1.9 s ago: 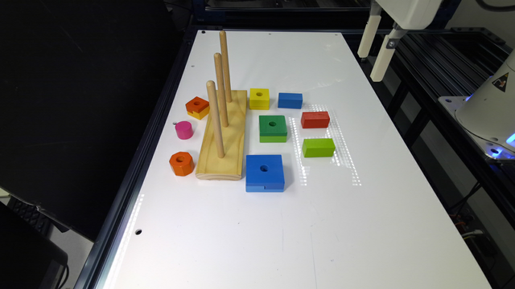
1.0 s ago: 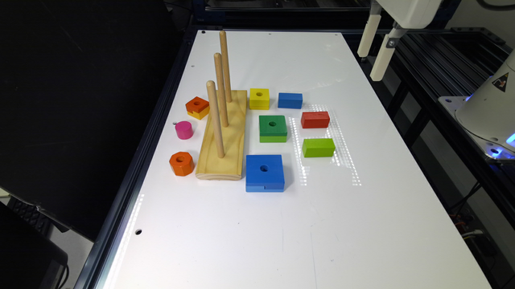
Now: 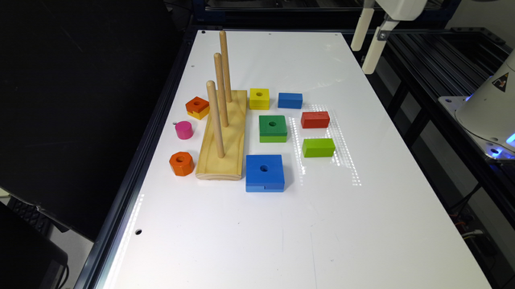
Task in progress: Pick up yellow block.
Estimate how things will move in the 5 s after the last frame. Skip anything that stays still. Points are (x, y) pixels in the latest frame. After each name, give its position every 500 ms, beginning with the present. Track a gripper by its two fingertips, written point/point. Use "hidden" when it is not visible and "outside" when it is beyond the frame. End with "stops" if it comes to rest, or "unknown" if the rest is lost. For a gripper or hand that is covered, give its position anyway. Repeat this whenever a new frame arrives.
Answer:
white robot gripper: (367, 72)/(355, 50) (358, 69)/(347, 47) (349, 66)/(339, 44) (336, 65)/(328, 43) (332, 67)/(324, 45) (321, 61)/(315, 40) (312, 59)/(307, 39) (301, 57)/(297, 37) (290, 56)/(287, 36) (281, 56)/(279, 36) (271, 59)/(270, 40)

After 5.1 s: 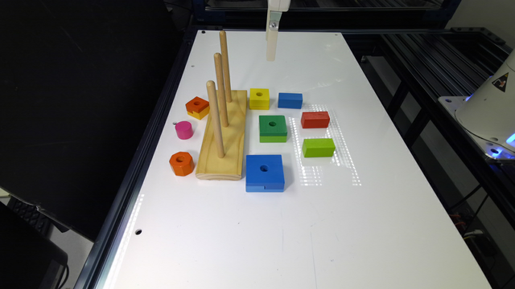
white robot gripper: (270, 59)/(270, 40) (270, 60)/(270, 41) (271, 68)/(270, 48) (270, 79)/(269, 59) (269, 80)/(268, 60) (268, 86)/(267, 66) (266, 94)/(265, 74) (263, 96)/(263, 76) (261, 98)/(261, 78) (259, 105)/(260, 85) (259, 106)/(260, 86)

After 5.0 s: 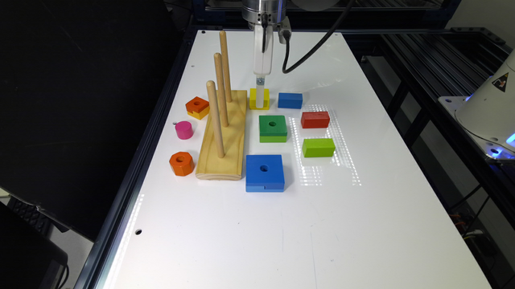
white robot gripper: (259, 106)/(260, 86) (260, 109)/(261, 89) (259, 109)/(259, 89) (258, 111)/(258, 91) stops

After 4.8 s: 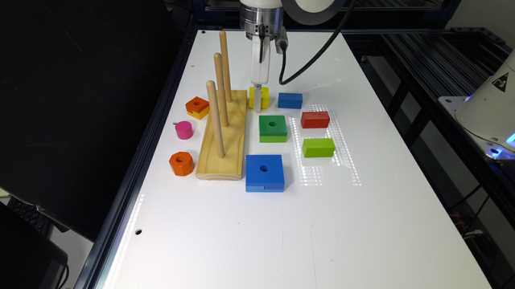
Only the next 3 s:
yellow square block: (258, 98) (258, 91) (271, 85) (274, 66) (277, 47) (279, 31) (280, 15)
white robot gripper: (257, 111)/(257, 97) (256, 104)/(257, 90) (269, 98)/(269, 84) (272, 79)/(272, 66) (275, 61)/(275, 48) (276, 44)/(276, 33) (277, 30)/(277, 18)

